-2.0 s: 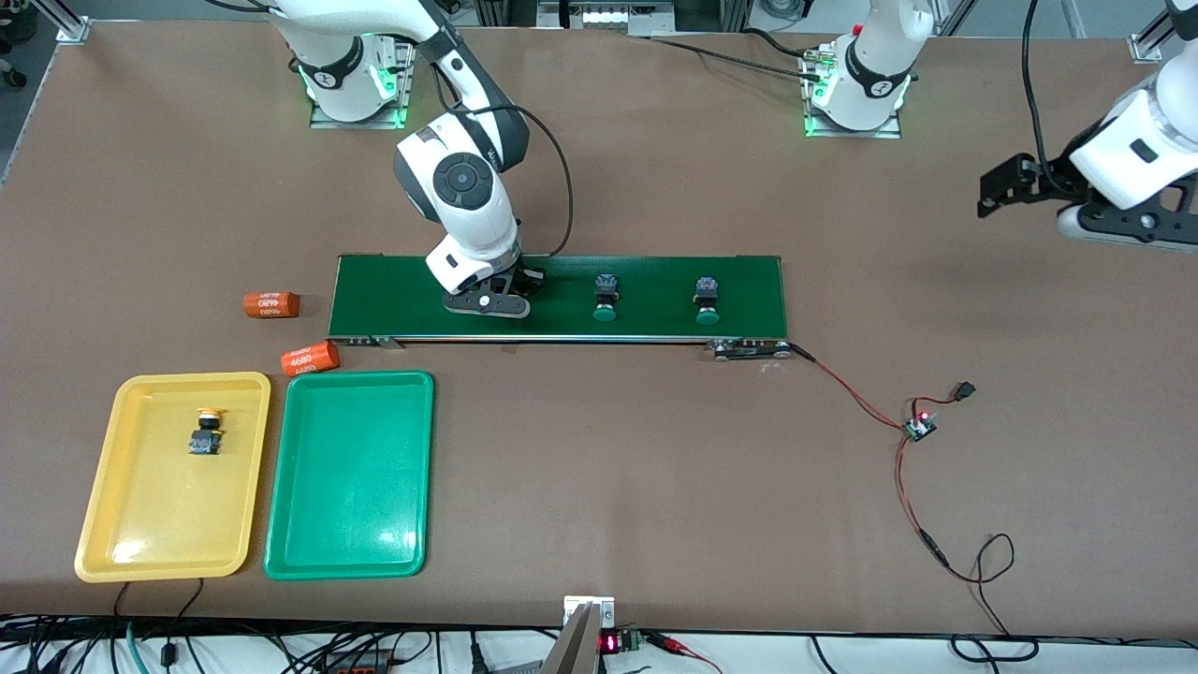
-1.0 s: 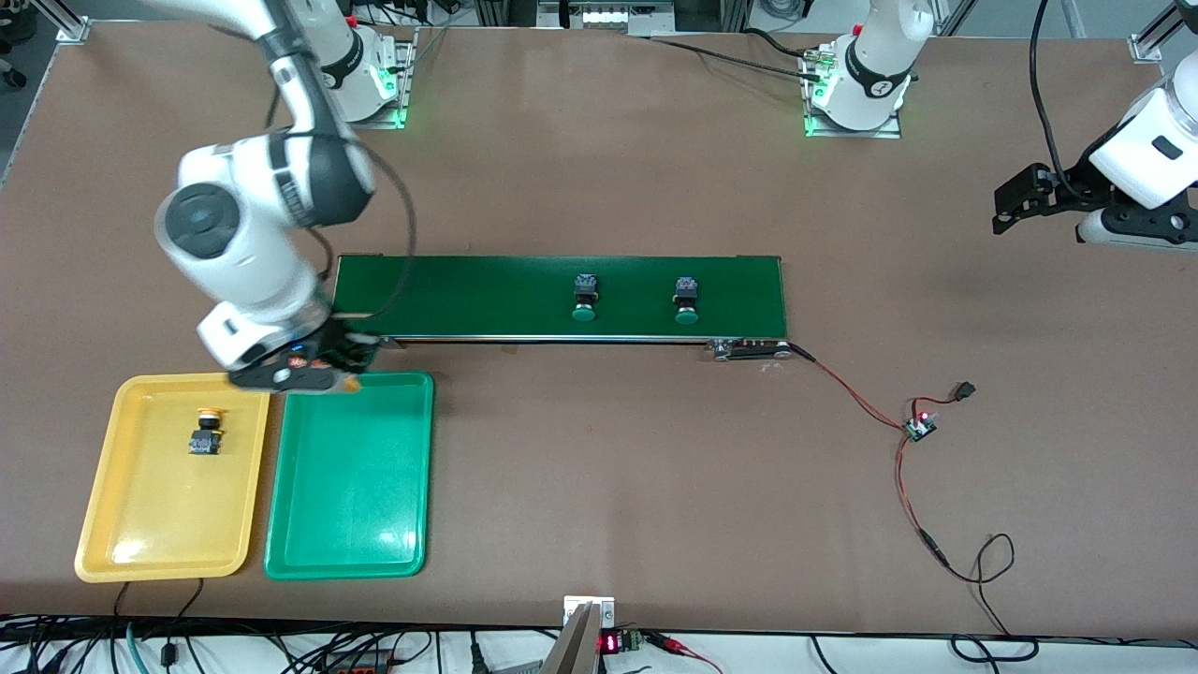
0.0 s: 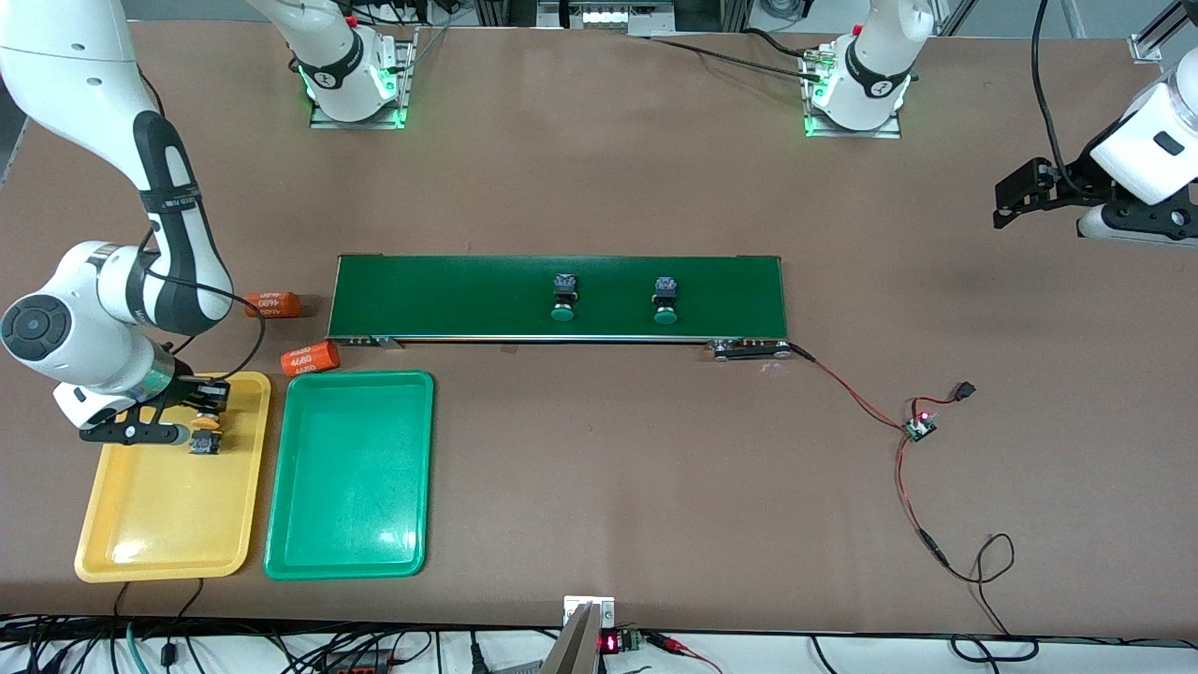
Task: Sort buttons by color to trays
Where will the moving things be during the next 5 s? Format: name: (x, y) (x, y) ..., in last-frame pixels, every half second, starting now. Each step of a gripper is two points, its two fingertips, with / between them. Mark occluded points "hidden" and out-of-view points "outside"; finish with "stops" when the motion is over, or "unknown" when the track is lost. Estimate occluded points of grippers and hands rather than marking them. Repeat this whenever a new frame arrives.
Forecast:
yellow push button: (208, 408) (221, 410) (235, 411) (245, 412) (245, 412) (245, 412) (245, 412) (245, 412) (245, 412) (245, 412) hidden
green push button: (563, 298) (552, 298) (541, 298) (529, 298) (517, 298) (506, 298) (494, 298) (480, 298) (448, 318) (410, 347) (366, 387)
green push button: (665, 301) (653, 301) (642, 301) (630, 301) (618, 301) (607, 301) (595, 301) (582, 301) (570, 301) (558, 301) (546, 301)
robot's left gripper: (997, 223)/(1073, 231) (1004, 228)/(1084, 238) (1000, 255)/(1078, 264) (996, 254)/(1075, 264) (995, 253)/(1073, 264) (996, 253)/(1074, 264) (1002, 254)/(1081, 264) (985, 249)/(1062, 260) (975, 248)/(1053, 261) (991, 248)/(1068, 258) (996, 248)/(1073, 258)
robot's right gripper: (203, 404)/(222, 405) (189, 410)/(233, 412) (229, 370)/(282, 377) (339, 277)/(390, 288) (409, 256)/(460, 265) (444, 264)/(494, 268) (446, 269)/(496, 272) (457, 284)/(504, 286) (454, 299)/(475, 300) (376, 352)/(400, 353) (327, 400)/(349, 402)

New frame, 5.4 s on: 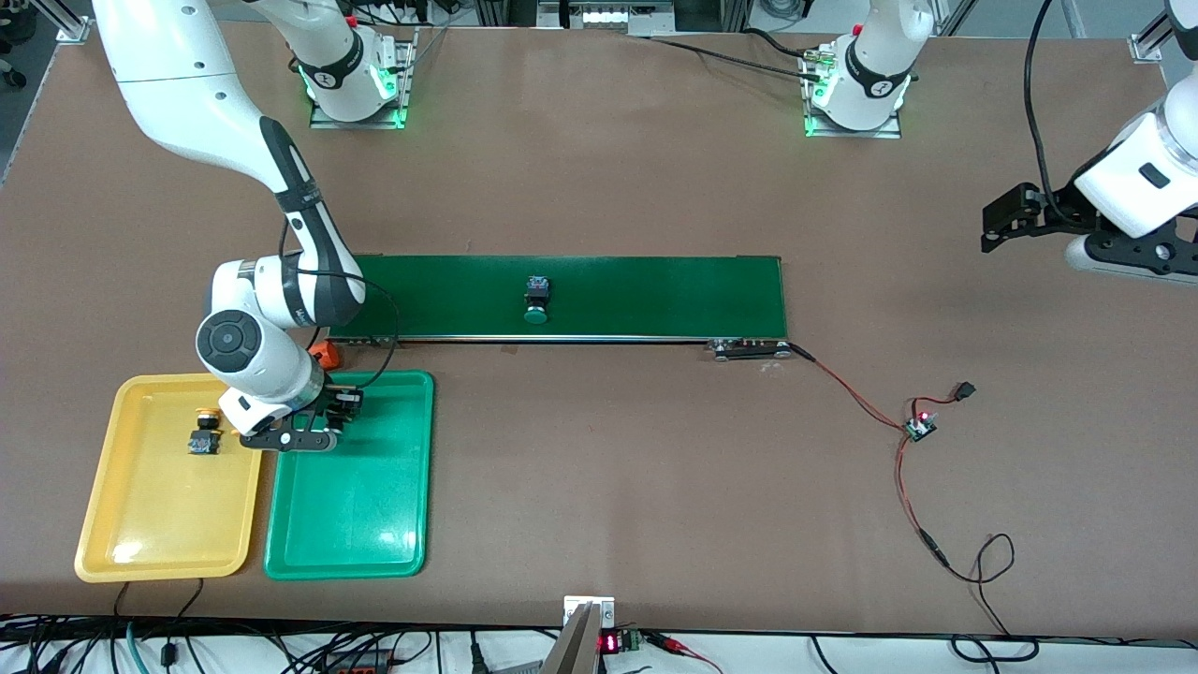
green push button: (537, 301) (526, 301) (515, 301) (503, 301) (492, 301) hidden hidden (410, 357) (386, 397) (375, 426) (382, 431)
robot's left gripper: (985, 246)/(1062, 258) (980, 246)/(1057, 258) (982, 264)/(1060, 276) (986, 265)/(1064, 276) (982, 264)/(1060, 276) (982, 264)/(1060, 276) (982, 264)/(1060, 276) (987, 281)/(1066, 293) stops
robot's right gripper: (321, 411)/(350, 412) (327, 378)/(380, 382) (421, 285)/(471, 294) (450, 272)/(501, 279) (455, 283)/(505, 285) (455, 301)/(491, 302) (457, 310)/(478, 311) (380, 364)/(405, 365) (351, 417)/(374, 419) (352, 428)/(381, 431) (321, 418)/(377, 424)

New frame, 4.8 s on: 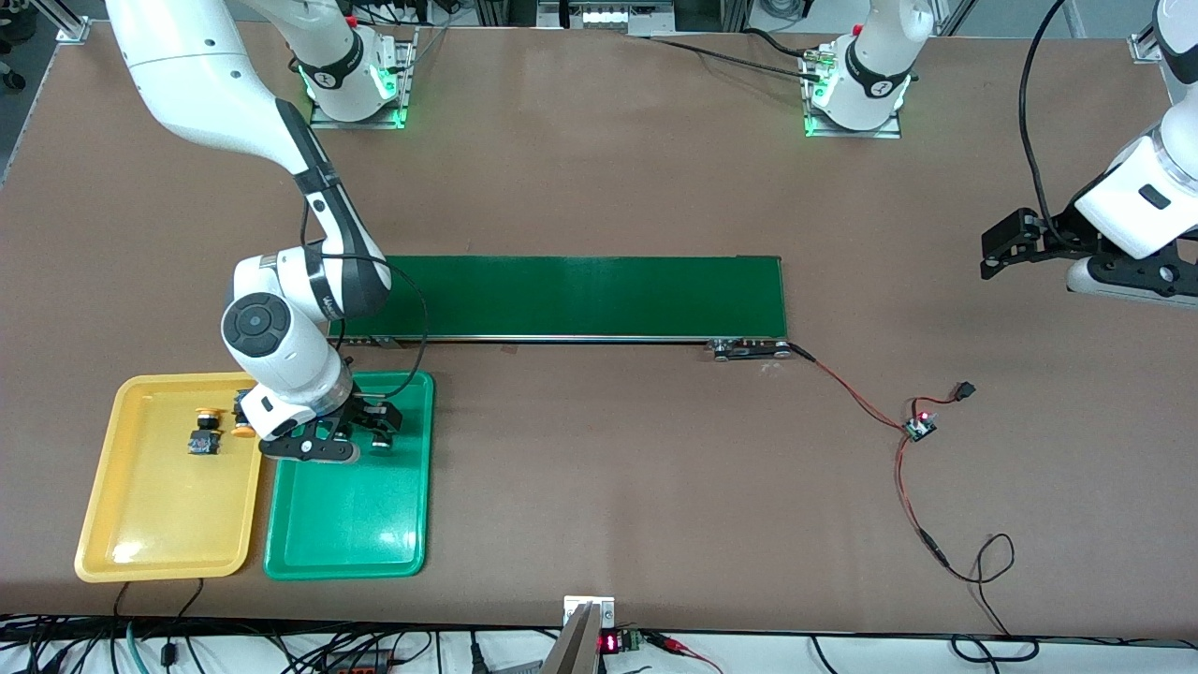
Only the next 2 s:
robot's right gripper: (336, 428)/(386, 433) (257, 370)/(321, 378) (92, 227)/(169, 236) (109, 220)/(181, 227) (105, 226)/(179, 232)

